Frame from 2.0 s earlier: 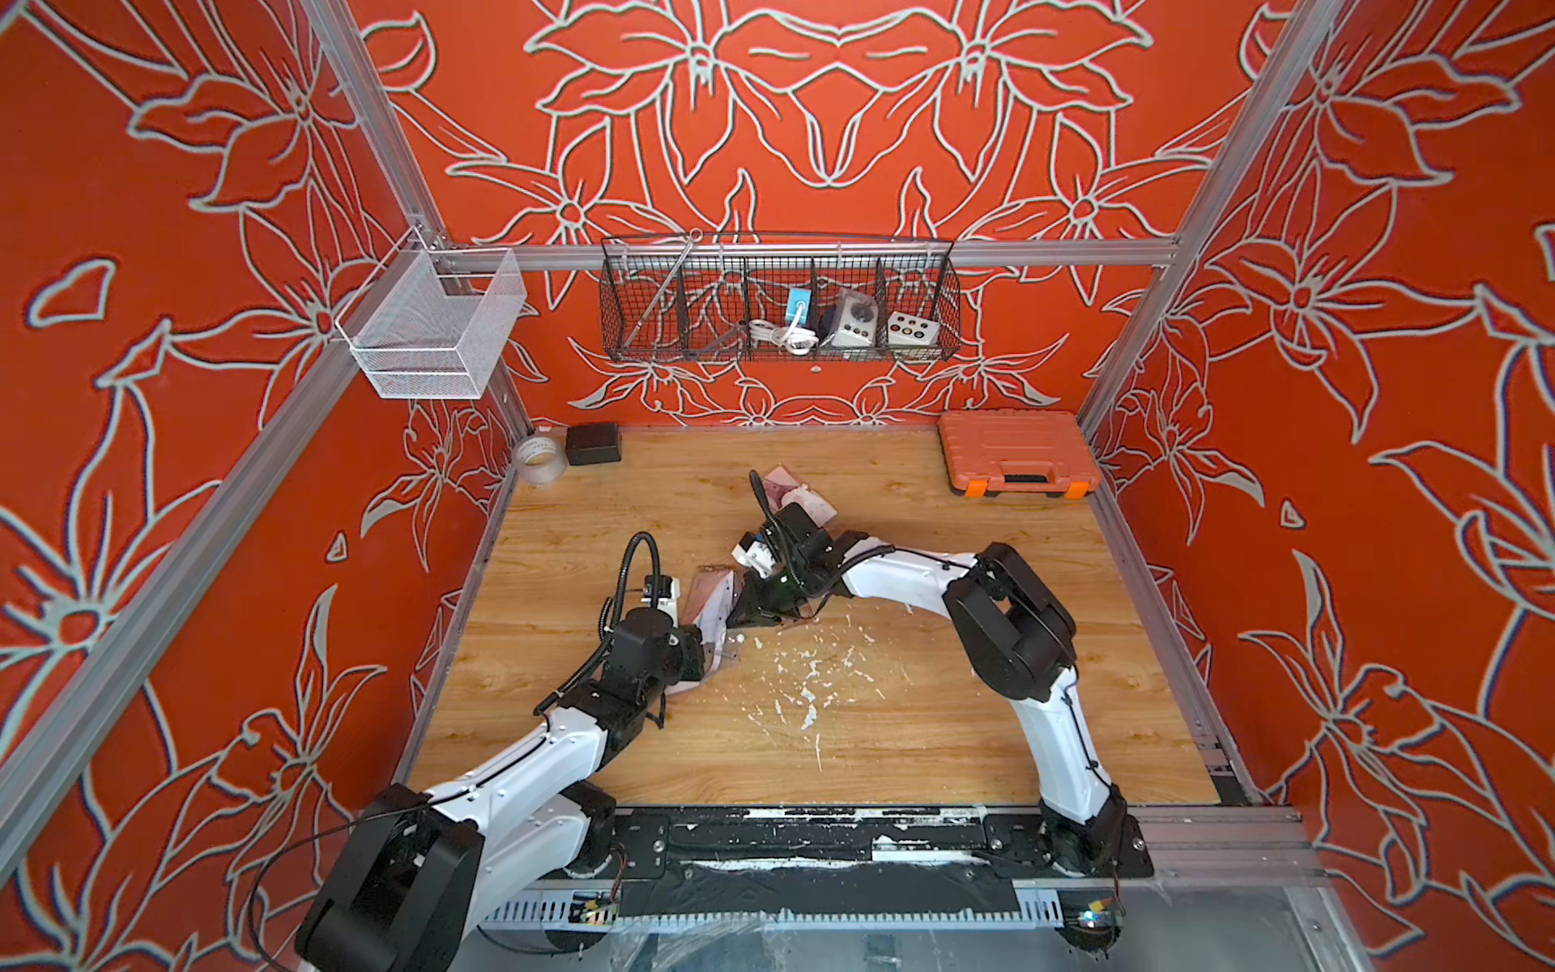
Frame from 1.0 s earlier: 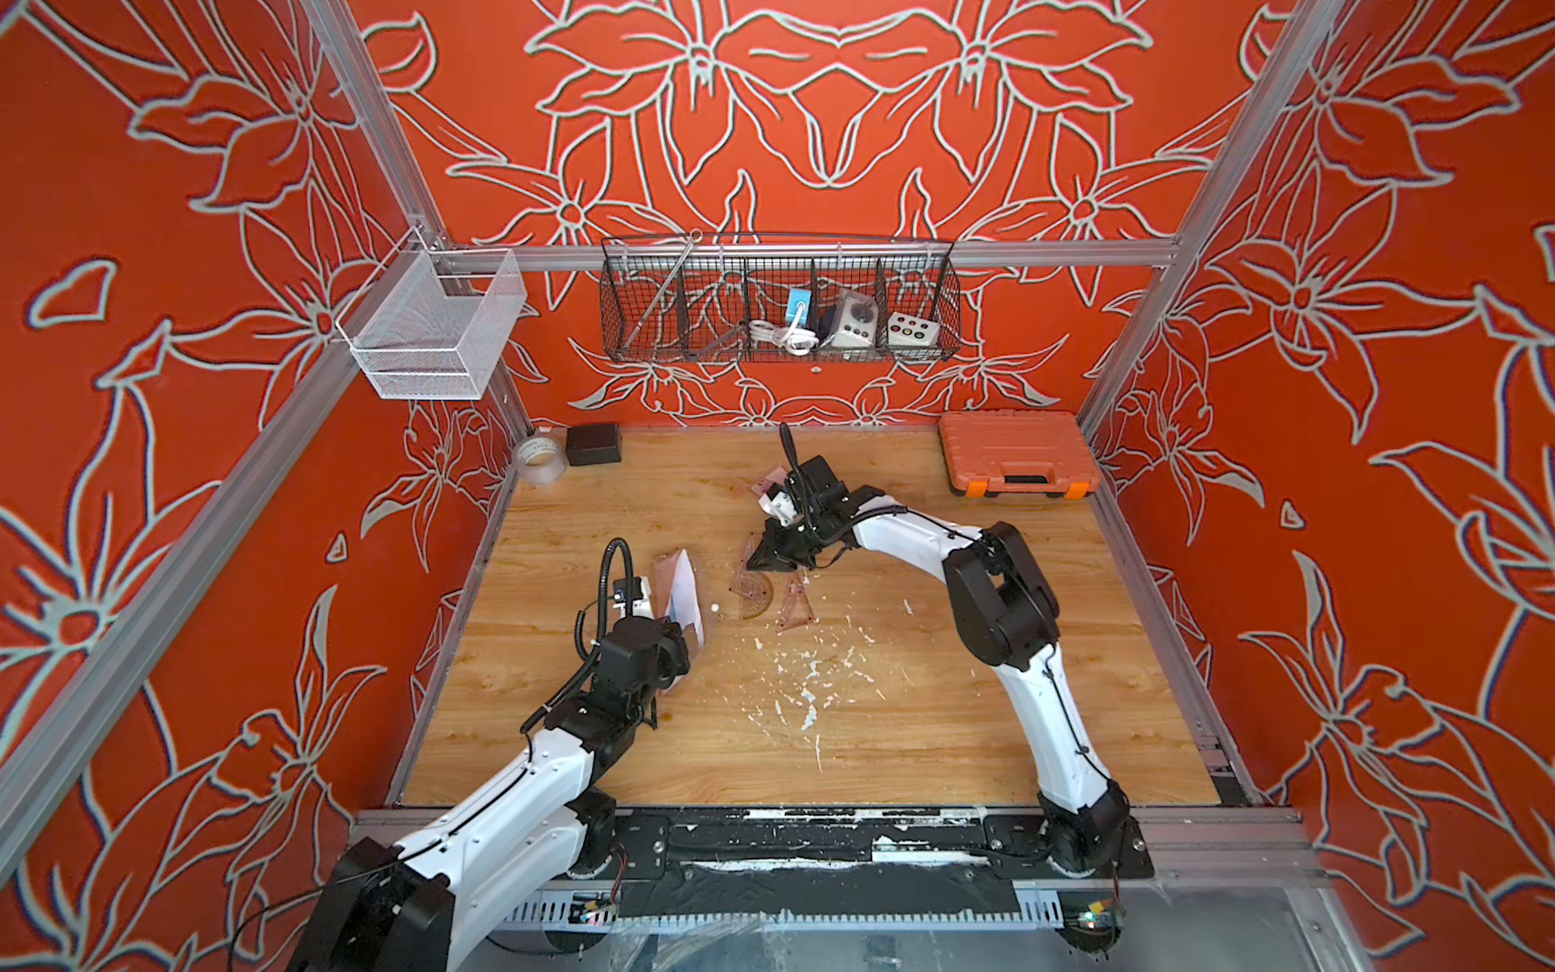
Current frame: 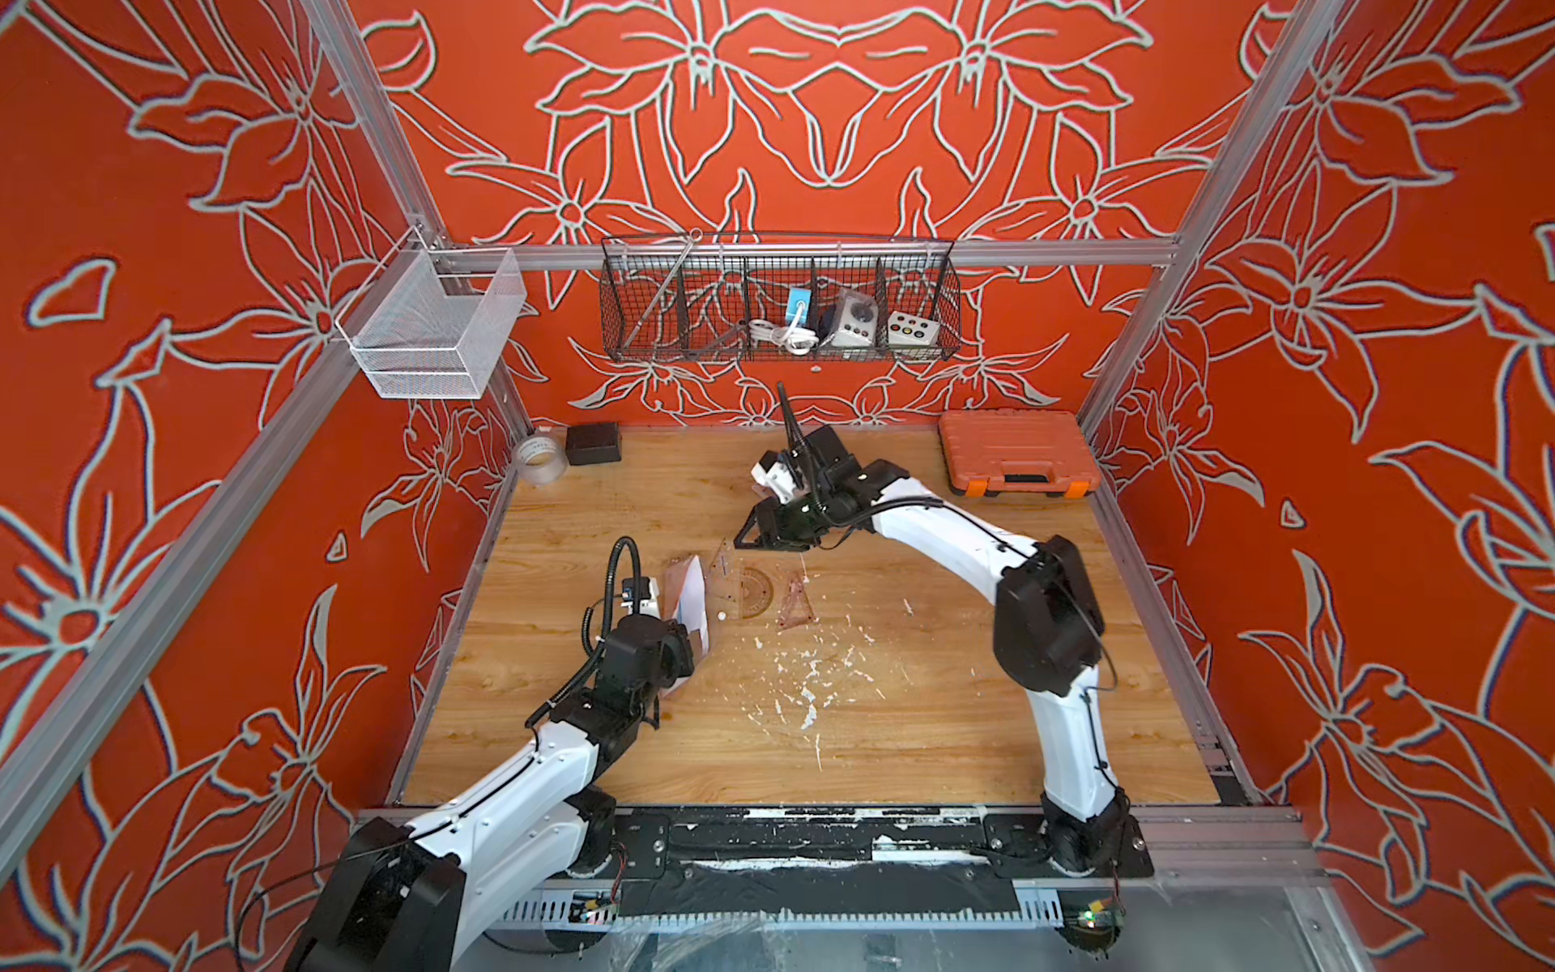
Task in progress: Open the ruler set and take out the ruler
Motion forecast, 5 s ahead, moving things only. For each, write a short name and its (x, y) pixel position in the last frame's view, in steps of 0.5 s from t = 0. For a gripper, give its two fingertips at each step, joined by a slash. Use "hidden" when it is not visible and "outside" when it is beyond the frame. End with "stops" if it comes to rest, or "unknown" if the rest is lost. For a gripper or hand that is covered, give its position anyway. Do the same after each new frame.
pale pink ruler set pouch: (685, 607) (707, 620) (709, 622) (709, 622) (707, 622) (710, 619) (712, 618) (706, 610) (668, 549) (674, 553) (665, 565)
green straight ruler: hidden (709, 620) (712, 622) (712, 622) (712, 622) (713, 616) (713, 605) (716, 566) (782, 531) (778, 652) (745, 666)
left gripper: (680, 629)/(688, 634) (695, 637)/(702, 644) (697, 637)/(705, 644) (697, 637)/(704, 645) (695, 639)/(702, 646) (695, 639)/(702, 646) (695, 639)/(702, 646) (691, 631)/(699, 638) (669, 573)/(677, 578) (681, 557)/(690, 562) (683, 559)/(700, 566)
right gripper: (734, 539)/(748, 547) (729, 607)/(734, 617) (707, 610)/(717, 620) (705, 612)/(714, 620) (705, 612)/(714, 620) (712, 602)/(720, 609) (717, 589)/(722, 596) (715, 554)/(719, 562) (784, 523)/(787, 530) (775, 639)/(779, 645) (743, 651)/(748, 657)

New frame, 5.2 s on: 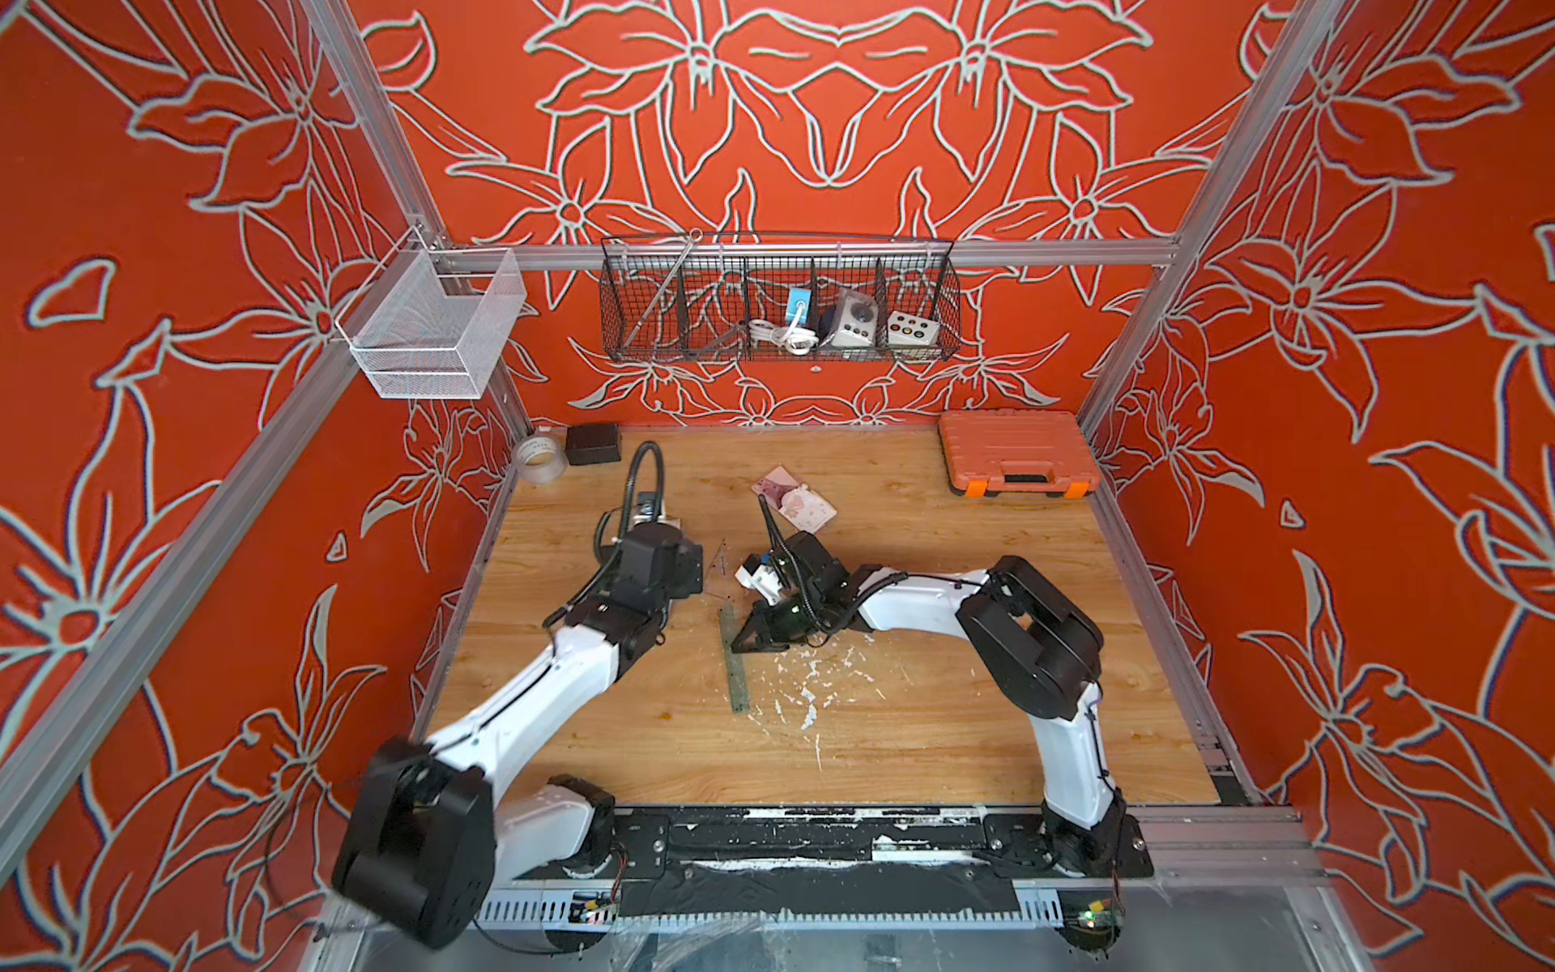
pink printed ruler set pouch: (792, 501) (792, 501) (792, 501) (793, 501) (794, 502) (797, 504) (821, 508) (833, 516) (801, 541) (789, 554) (797, 581)
left gripper: (680, 556)/(702, 566) (637, 590)/(666, 578) (714, 522)/(737, 530) (750, 504)/(768, 518) (777, 499)/(791, 515) (798, 496)/(808, 513) (782, 503)/(794, 522) (794, 521)/(782, 547) (791, 538)/(786, 552) (784, 550)/(784, 558) (793, 581)/(791, 589)
right gripper: (731, 644)/(736, 651) (707, 649)/(719, 656) (784, 523)/(794, 537) (804, 499)/(813, 511) (810, 500)/(818, 509) (815, 503)/(823, 511) (841, 505)/(845, 513) (855, 518)/(860, 525) (827, 545)/(831, 555) (815, 560)/(827, 573) (834, 584)/(850, 610)

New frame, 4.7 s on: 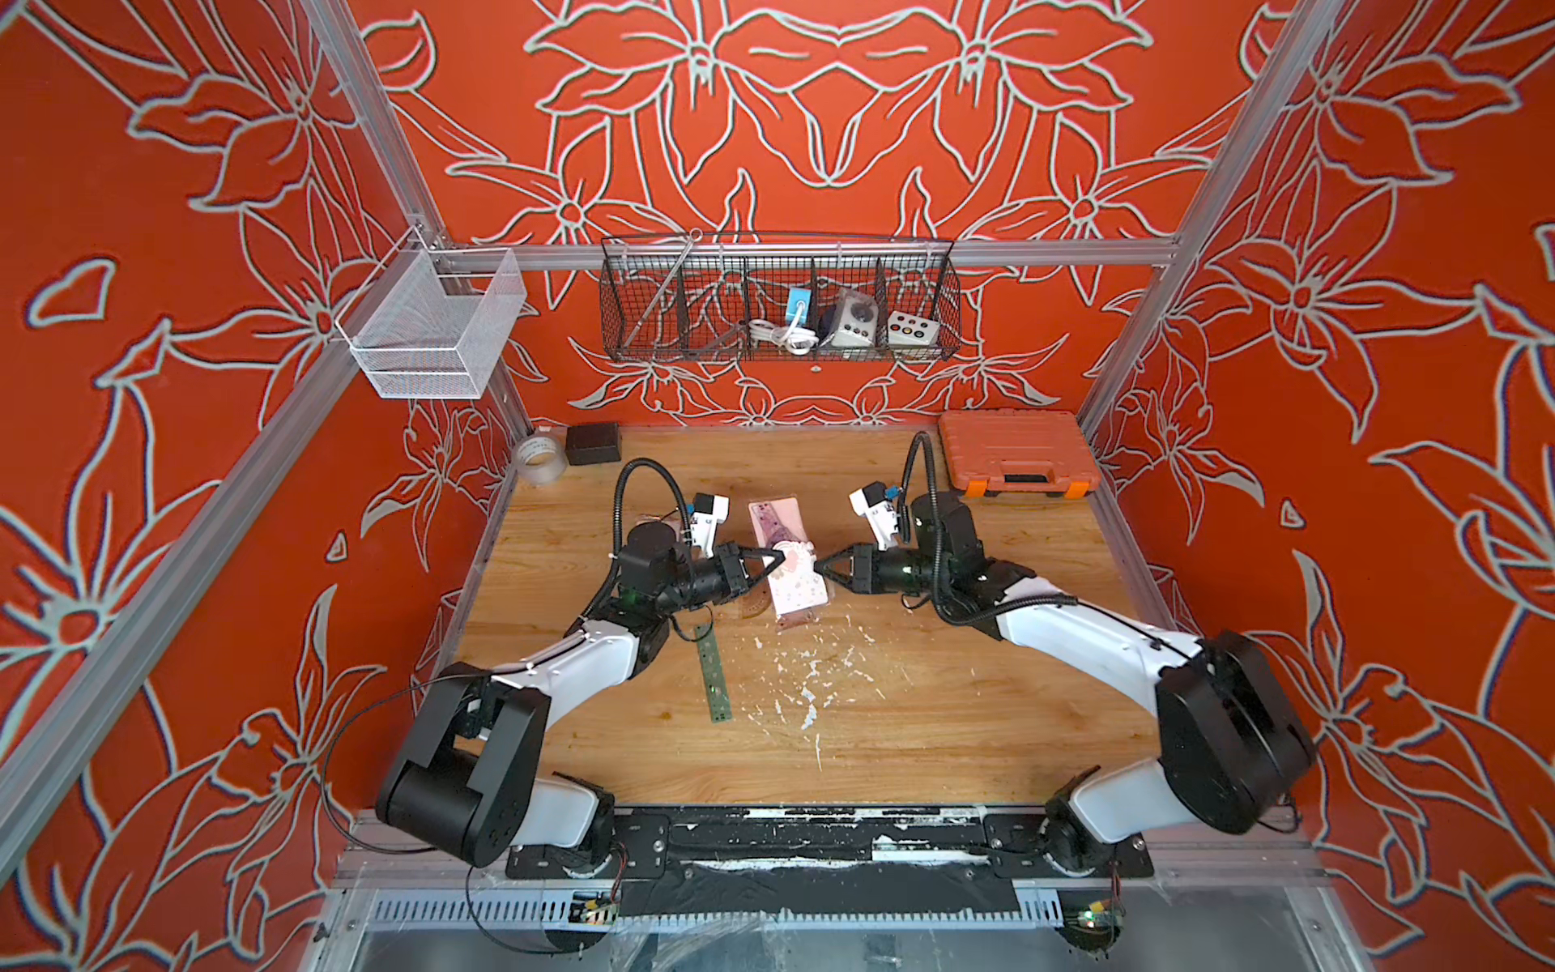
pink printed ruler set pouch: (787, 556) (803, 593) (802, 609) (799, 610) (796, 610) (795, 610) (798, 613) (802, 615) (804, 613) (807, 612) (815, 624)
left gripper: (782, 554)/(782, 561) (798, 594)/(796, 603) (799, 610)/(796, 619) (796, 612)/(794, 622) (794, 612)/(792, 622) (795, 613)/(793, 623) (797, 616)/(795, 625) (799, 619)/(797, 627) stops
right gripper: (814, 564)/(829, 578) (845, 594)/(861, 626) (825, 613)/(840, 645) (804, 614)/(817, 644) (811, 609)/(818, 643) (811, 608)/(819, 641) (818, 611)/(829, 638) (826, 615)/(840, 634) (826, 610)/(836, 625) (831, 603)/(836, 613) (841, 613)/(846, 621)

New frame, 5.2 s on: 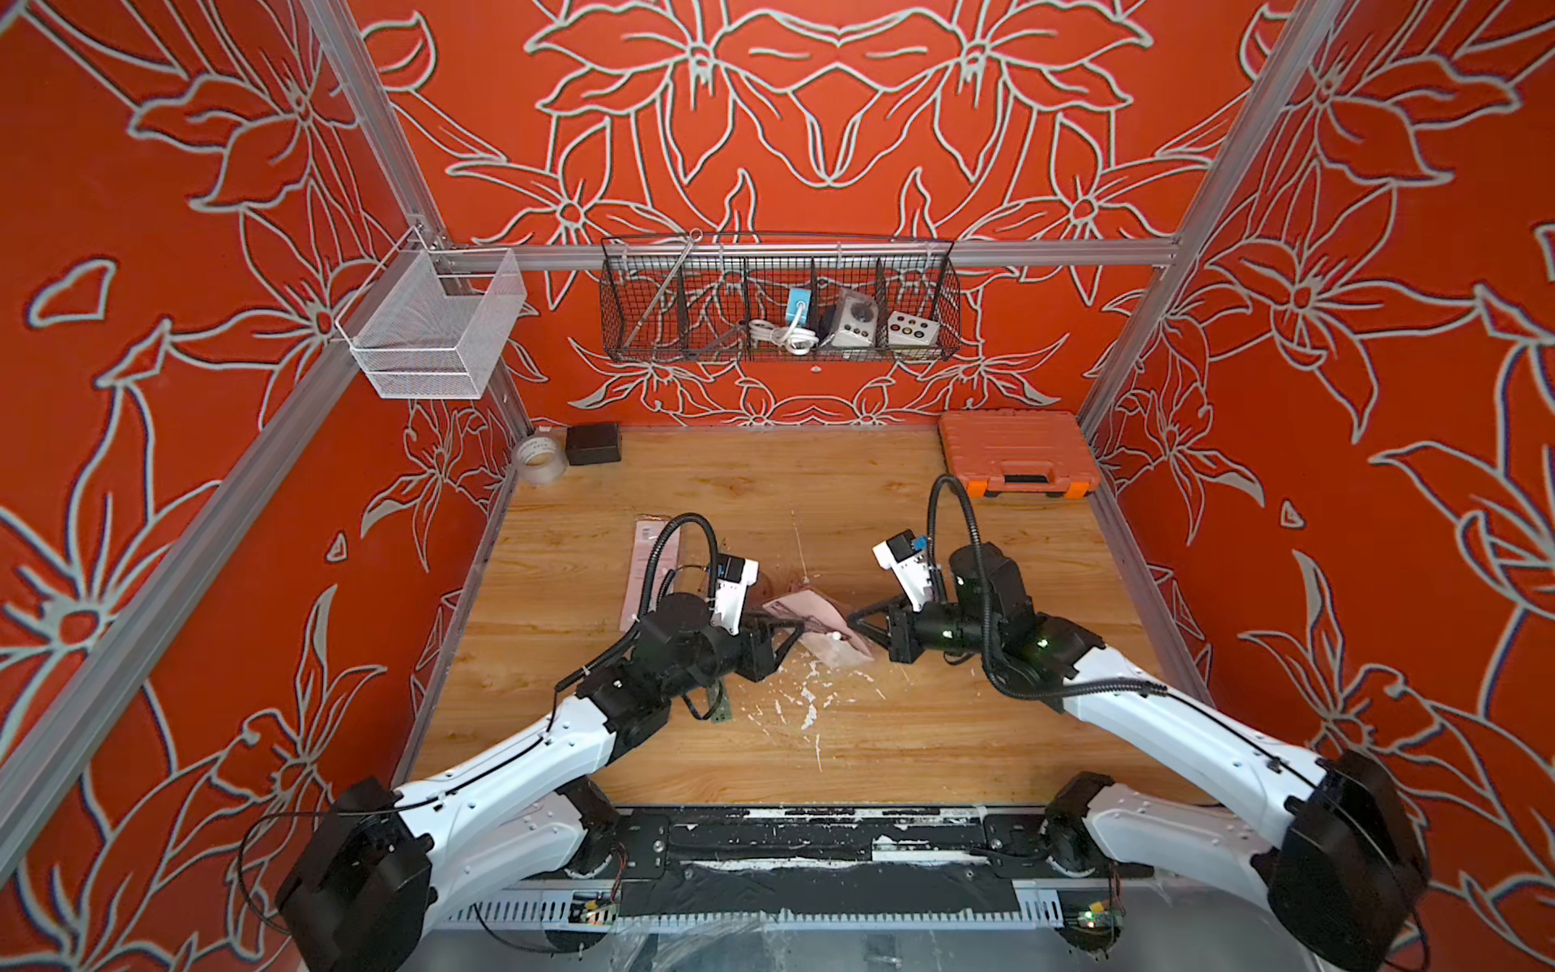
pink printed ruler set pouch: (819, 629) (847, 643) (849, 643) (849, 643) (850, 642) (845, 639) (834, 640) (839, 636) (846, 626) stops
left gripper: (802, 622)/(792, 642) (804, 629)/(791, 656) (832, 642)/(820, 666) (844, 647)/(834, 670) (845, 644)/(836, 665) (837, 641)/(833, 657) (820, 642)/(817, 655) (834, 643)/(829, 657) (851, 637)/(844, 653) (854, 630)/(846, 645) (857, 626)/(849, 640)

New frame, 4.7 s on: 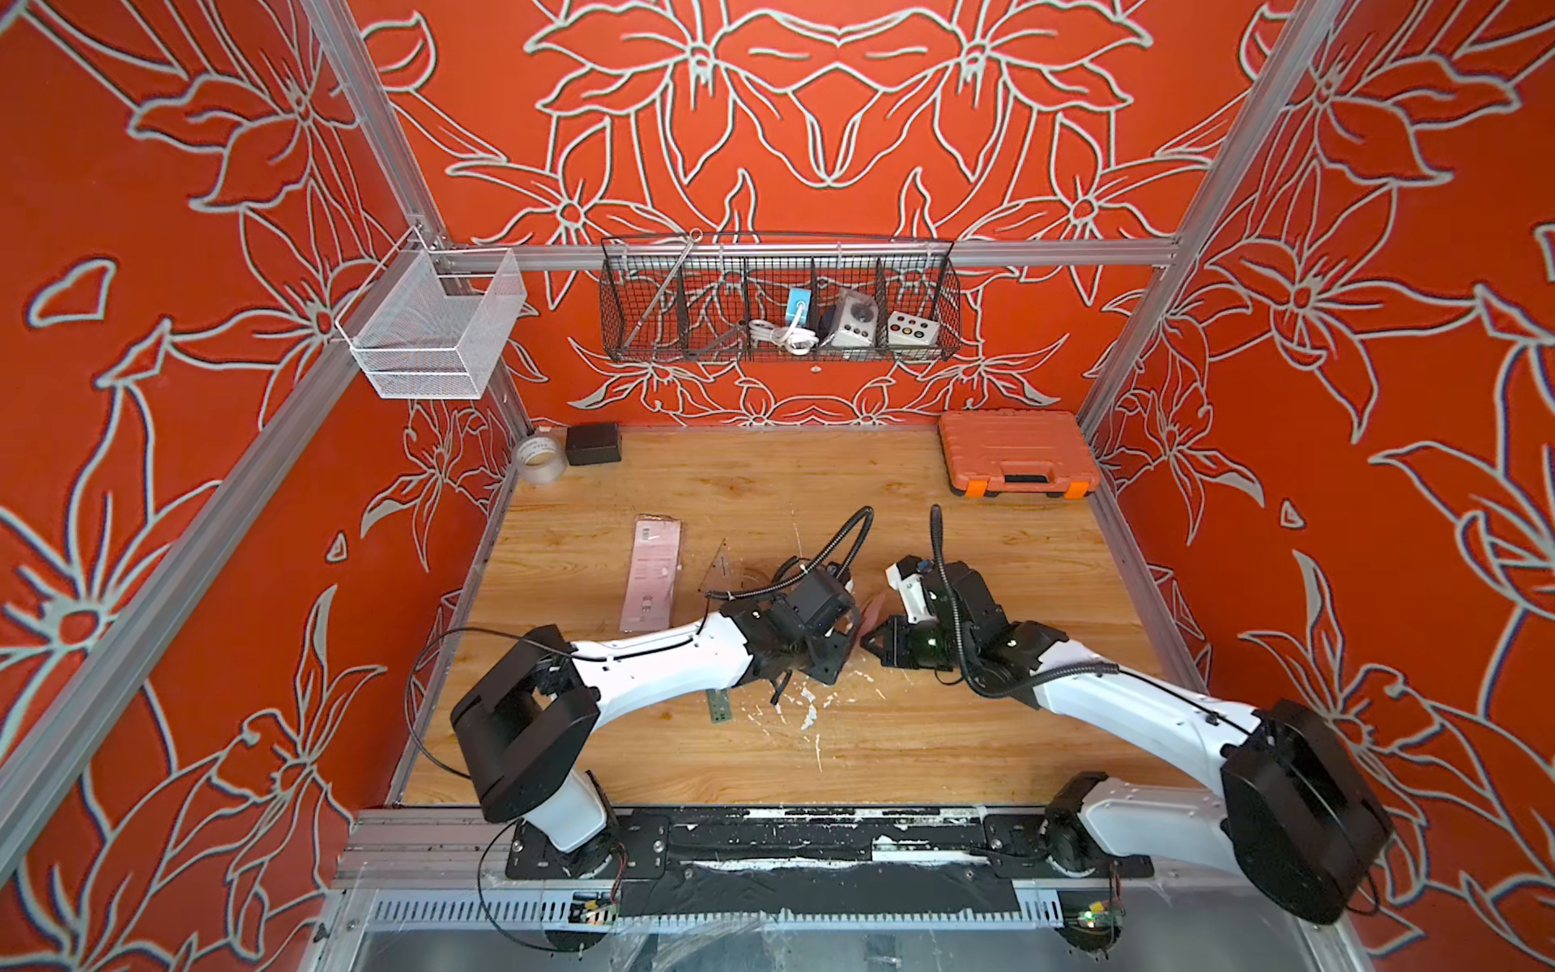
left gripper: (855, 627)/(848, 642) (858, 625)/(850, 639) (856, 622)/(848, 637) (826, 636)/(821, 648) (823, 637)/(818, 649) (828, 635)/(823, 647) (827, 637)/(822, 649) (831, 638)/(826, 650) (836, 638)/(831, 650) stops

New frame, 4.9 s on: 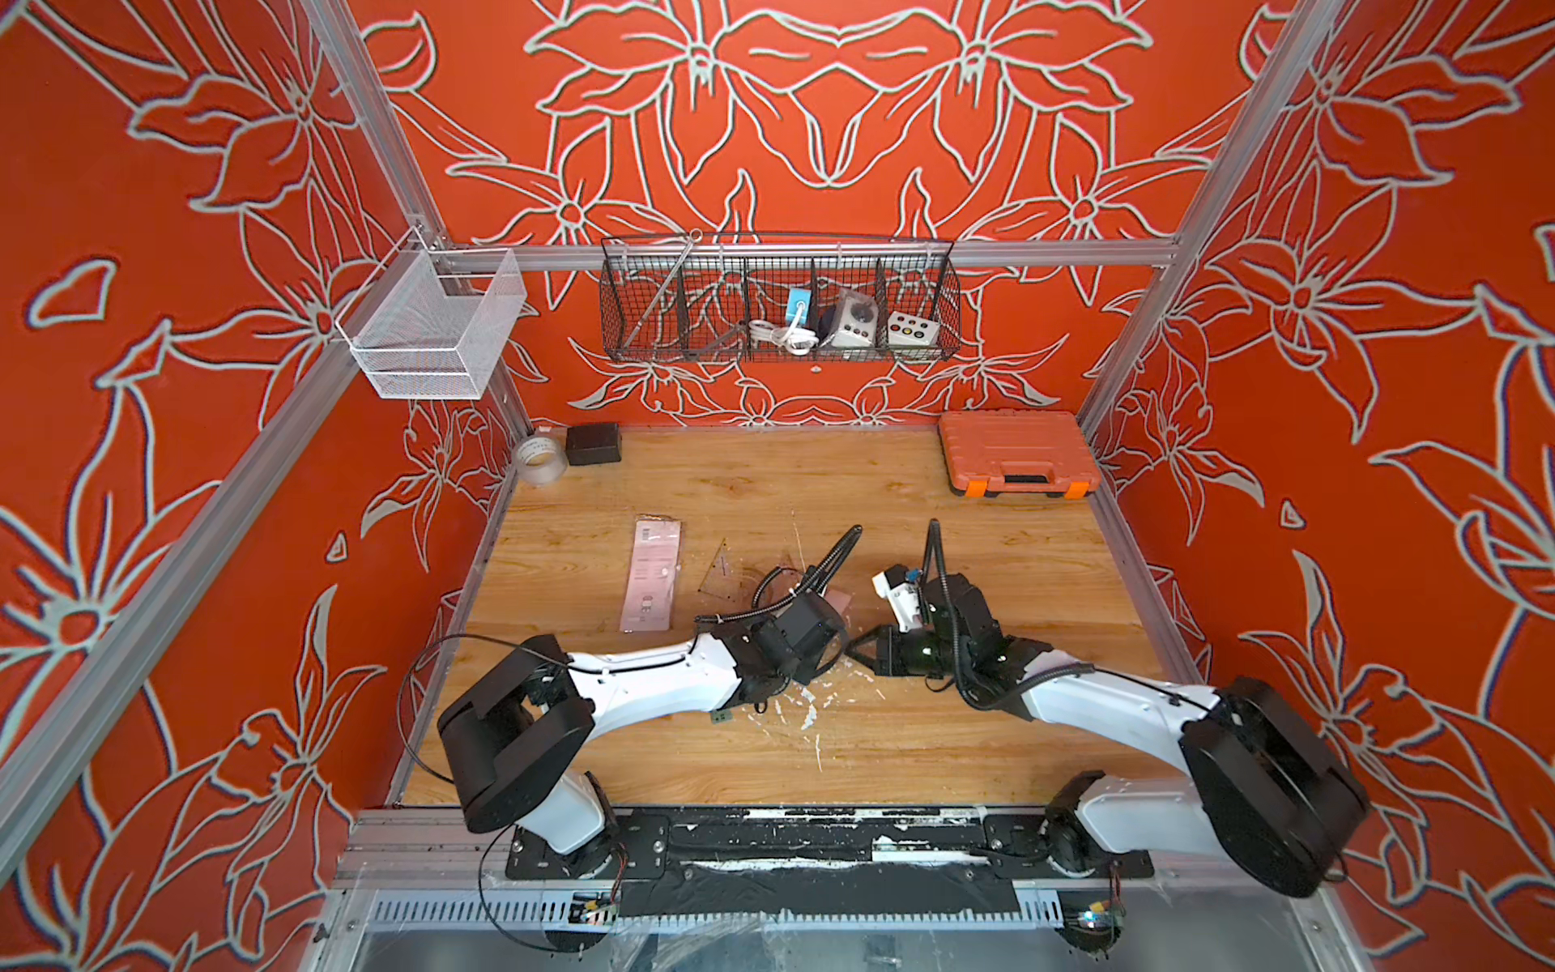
left gripper: (841, 629)/(836, 642) (841, 629)/(836, 642) (838, 631)/(833, 643) (834, 632)/(829, 644) (830, 631)/(825, 645) (824, 630)/(820, 645) (819, 629)/(814, 646) (804, 632)/(802, 649) (813, 624)/(809, 647) (822, 620)/(815, 648) (830, 621)/(820, 650)
right gripper: (845, 644)/(853, 656) (840, 628)/(846, 646) (835, 619)/(840, 637) (832, 617)/(837, 633) (831, 614)/(836, 628) (831, 610)/(836, 621) (831, 605)/(836, 615) (821, 617)/(826, 625) (827, 613)/(832, 620) (837, 607)/(842, 614) (849, 605)/(854, 612)

